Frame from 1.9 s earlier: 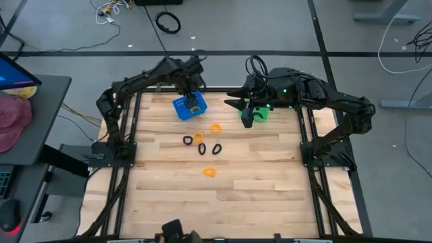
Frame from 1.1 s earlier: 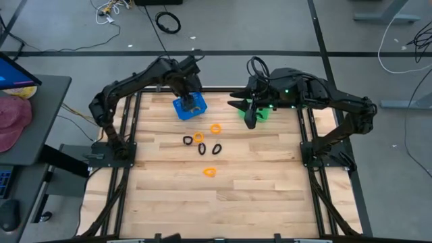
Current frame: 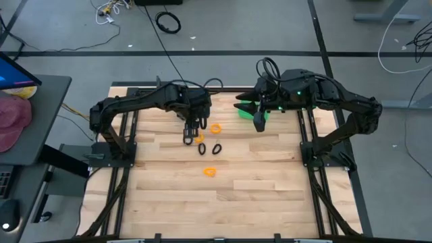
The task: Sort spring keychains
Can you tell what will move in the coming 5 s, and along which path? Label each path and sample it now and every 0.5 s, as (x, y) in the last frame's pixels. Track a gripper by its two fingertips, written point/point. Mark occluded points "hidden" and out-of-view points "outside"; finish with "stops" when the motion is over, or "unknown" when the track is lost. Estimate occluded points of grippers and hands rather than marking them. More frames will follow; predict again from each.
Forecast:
robot's left gripper: (197, 117)/(197, 126) (200, 123)/(199, 130) (202, 129)/(202, 136) (202, 129)/(201, 135) (199, 131)/(198, 137) (197, 132)/(197, 138) (201, 138)/(201, 143) (210, 137)/(210, 137) (200, 136)/(200, 137) (195, 139)/(192, 145) (198, 137)/(195, 144)

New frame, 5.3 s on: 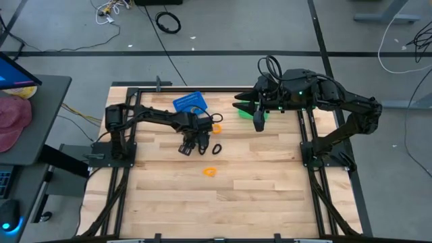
orange spring keychain ring: hidden hidden hidden (200, 109) hidden hidden hidden hidden hidden hidden (186, 114)
robot's left gripper: (197, 139)/(194, 145) (195, 141)/(195, 141) (190, 136)/(190, 136) (201, 112)/(201, 112) (191, 92)/(191, 92) (185, 79)/(185, 80) (187, 100)/(188, 101) (186, 110)/(186, 110) (187, 114)/(187, 115) (185, 110)/(189, 115) (196, 97)/(199, 101)

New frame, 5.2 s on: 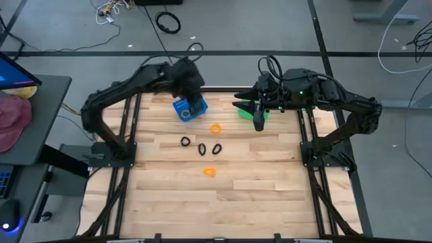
robot's left gripper: (202, 98)/(202, 98) (211, 110)/(211, 110) (205, 123)/(205, 124) (184, 128)/(184, 129) (177, 115)/(177, 115) (173, 118)/(174, 118) (174, 125)/(178, 127) (177, 129)/(184, 133) (177, 136)/(184, 139) (182, 139)/(187, 142) (183, 137)/(188, 139)

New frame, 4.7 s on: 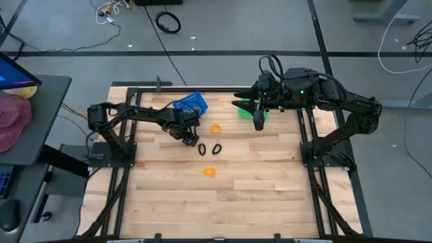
black spring keychain ring: (186, 140) (187, 141) (187, 140) (187, 126) (185, 106) (192, 99) (213, 98) (221, 99) (219, 99) (219, 99) (232, 98)
robot's left gripper: (182, 137)/(187, 140) (183, 139)/(187, 141) (185, 139)/(185, 139) (186, 126)/(186, 126) (180, 100)/(180, 100) (194, 91)/(194, 91) (216, 92)/(216, 92) (223, 92)/(223, 92) (223, 92)/(223, 92) (223, 93)/(223, 93) (219, 93)/(219, 98)
robot's right gripper: (232, 103)/(234, 96) (232, 102)/(234, 95) (232, 102)/(234, 95) (232, 102)/(234, 95) (232, 101)/(234, 94) (234, 103)/(235, 96) (226, 110)/(228, 102) (220, 110)/(223, 97) (213, 111)/(215, 102) (214, 107)/(214, 106) (227, 101)/(227, 101)

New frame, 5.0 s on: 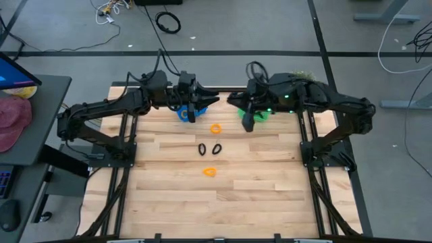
black spring keychain ring: (232, 98) (265, 99) hidden hidden hidden hidden hidden hidden (247, 109) stops
robot's left gripper: (219, 93)/(219, 98) (211, 92)/(211, 99) (211, 91)/(212, 98) (211, 91)/(212, 98) (210, 94)/(212, 100) stops
robot's right gripper: (227, 101)/(227, 101) (260, 102)/(260, 102) (270, 66)/(271, 66) (270, 51)/(270, 51) (263, 73)/(263, 73) (247, 89)/(247, 89) (244, 100)/(244, 100) (244, 109)/(244, 109) (244, 110)/(244, 110) (244, 112)/(249, 110) (253, 103)/(258, 100)

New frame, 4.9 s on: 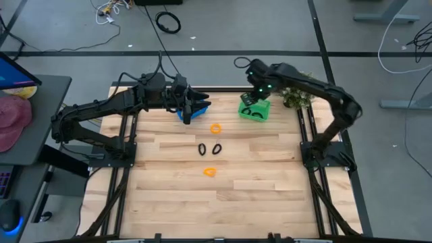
robot's left gripper: (209, 97)/(211, 103) (209, 97)/(211, 103) (212, 99)/(213, 107) (211, 103)/(211, 105) (195, 102)/(195, 102) (187, 107)/(187, 107) stops
robot's right gripper: (249, 102)/(255, 99) (266, 107)/(270, 104) (268, 105)/(268, 105) (248, 116)/(248, 116) (212, 120)/(212, 120) (207, 121)/(207, 119) (214, 138)/(218, 130) (215, 144)/(221, 138) (217, 141)/(223, 136) (216, 145)/(223, 140) (217, 142)/(219, 141)

